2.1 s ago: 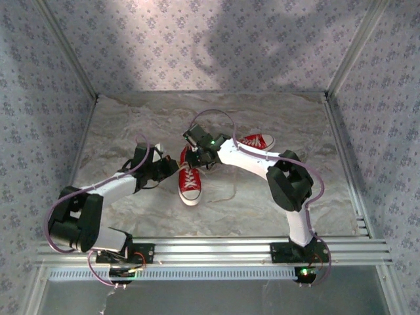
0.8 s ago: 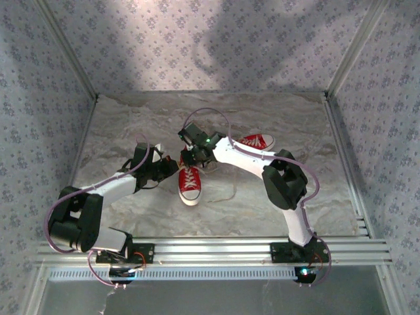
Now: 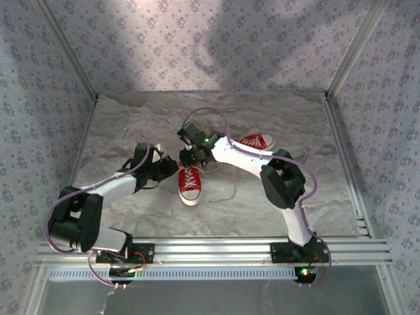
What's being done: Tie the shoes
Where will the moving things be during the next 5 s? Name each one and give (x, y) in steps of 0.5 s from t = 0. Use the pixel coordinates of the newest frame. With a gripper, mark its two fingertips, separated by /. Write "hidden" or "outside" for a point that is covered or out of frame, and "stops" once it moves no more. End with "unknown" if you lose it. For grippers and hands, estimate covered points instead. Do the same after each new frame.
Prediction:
red sneaker with white laces: (190, 176) (190, 176) (190, 176) (190, 176) (190, 176) (190, 176) (190, 176) (190, 176) (192, 174) (190, 135) (188, 123)
robot's left gripper: (178, 167)/(178, 167) (178, 167)/(178, 167) (175, 167)/(176, 167) (174, 167)/(174, 167) (173, 168)/(173, 168) (173, 168)/(177, 166) (166, 159)/(180, 155) (176, 152)/(187, 150) (181, 151)/(182, 150) (182, 111)/(182, 111) (178, 104)/(191, 106)
robot's right gripper: (185, 161)/(193, 158) (187, 161)/(190, 160) (192, 161)/(192, 161) (195, 162)/(195, 162) (197, 162)/(198, 162) (196, 162)/(199, 161) (212, 150)/(226, 148) (237, 157)/(251, 158) (246, 159)/(260, 160) (254, 159)/(274, 161) (259, 157)/(282, 163)

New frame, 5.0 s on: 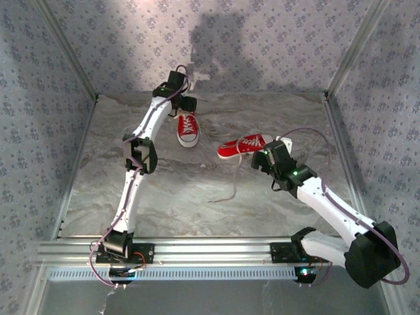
red sneaker with white laces: (246, 146) (246, 146) (246, 146) (244, 149) (242, 153) (237, 156) (237, 156) (239, 156) (246, 153) (256, 149) (263, 145)
robot's left gripper: (178, 104)/(191, 106) (205, 119)/(217, 122) (207, 153)/(221, 156) (204, 158)/(219, 161) (197, 157)/(212, 158) (189, 158)/(204, 157) (173, 158)/(187, 154) (173, 160)/(188, 156) (201, 170)/(216, 180) (225, 167)/(238, 180) (243, 172)/(249, 179)
robot's right gripper: (259, 157)/(283, 163) (268, 150)/(287, 157) (261, 123)/(276, 128) (253, 126)/(267, 131) (247, 147)/(262, 152) (241, 153)/(257, 154) (223, 132)/(238, 130) (228, 134)/(228, 134) (247, 117)/(247, 117) (261, 123)/(262, 123) (268, 124)/(268, 124)

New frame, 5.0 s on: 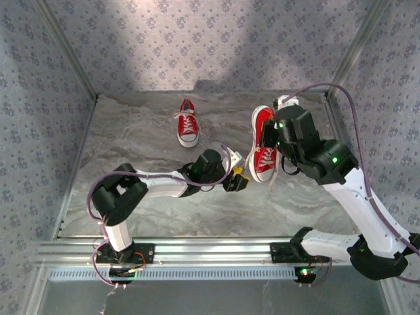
red sneaker with white laces: (264, 144) (247, 159) (230, 175) (227, 168) stops
robot's left gripper: (243, 172)/(250, 180) (223, 174)/(224, 174) (191, 183)/(192, 184) (188, 182)/(188, 182) (200, 161)/(201, 161) (205, 159)/(205, 159) (199, 157)/(200, 157) (175, 163)/(175, 162) (185, 160)/(185, 160) (189, 161)/(190, 161) (198, 157)/(198, 157)
robot's right gripper: (267, 124)/(268, 124) (267, 129)/(267, 129) (226, 147)/(226, 147) (212, 142)/(227, 144) (268, 191)/(276, 193) (267, 188)/(272, 190) (273, 177)/(273, 177) (251, 166)/(251, 166) (222, 165)/(222, 165) (205, 135)/(206, 135) (201, 126)/(202, 126)

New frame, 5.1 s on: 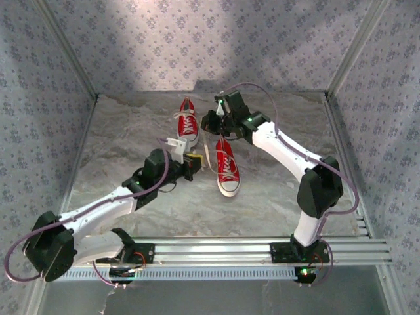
robot's left gripper: (202, 157)/(202, 158) (217, 155)/(218, 155) (224, 146)/(224, 147) (224, 145)/(225, 146) (230, 153)/(231, 153) (233, 154)/(233, 155) (234, 155)/(235, 155) (227, 150)/(227, 151) (223, 159)/(223, 159) (222, 152)/(231, 164) (220, 148)/(235, 163)
robot's right gripper: (202, 125)/(203, 125) (207, 121)/(207, 121) (206, 121)/(206, 121) (204, 121)/(204, 121) (205, 120)/(205, 120) (206, 119)/(206, 119) (205, 120)/(205, 120) (205, 120)/(205, 120) (206, 121)/(206, 121) (210, 118)/(210, 118) (214, 117)/(214, 117)

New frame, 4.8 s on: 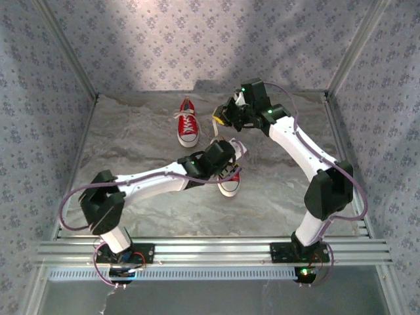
robot's left gripper: (222, 148)/(236, 164) (216, 148)/(230, 161) (222, 148)/(235, 162) (224, 145)/(237, 160) (224, 148)/(236, 164) (226, 149)/(235, 167) (228, 146)/(237, 163) (225, 144)/(233, 157) (221, 151)/(224, 158) (217, 154)/(224, 168) (213, 155)/(222, 170)
robot's right gripper: (214, 116)/(214, 116) (214, 118)/(215, 118) (214, 118)/(214, 118) (209, 121)/(209, 121) (208, 120)/(208, 120) (207, 119)/(207, 119) (203, 121)/(203, 121) (202, 121)/(202, 121) (202, 121)/(202, 122) (205, 121)/(205, 121) (210, 118)/(210, 118)

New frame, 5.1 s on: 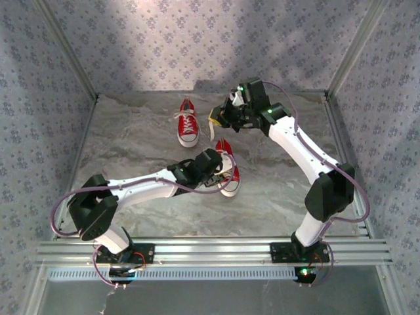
robot's left gripper: (212, 157)/(221, 172) (205, 167)/(215, 183) (197, 173)/(210, 188) (198, 173)/(210, 188) (201, 177)/(210, 193) (205, 179)/(209, 197) (198, 158)/(208, 174) (201, 168)/(213, 178) (204, 198)/(215, 206) (204, 207)/(213, 216) (206, 197)/(206, 197)
robot's right gripper: (210, 118)/(210, 118) (211, 117)/(211, 117) (212, 116)/(212, 116) (210, 119)/(210, 119) (212, 126)/(212, 126) (223, 134)/(223, 134) (230, 146)/(230, 146) (237, 130)/(238, 130) (259, 131)/(259, 131) (257, 134)/(258, 134) (251, 135)/(251, 135)

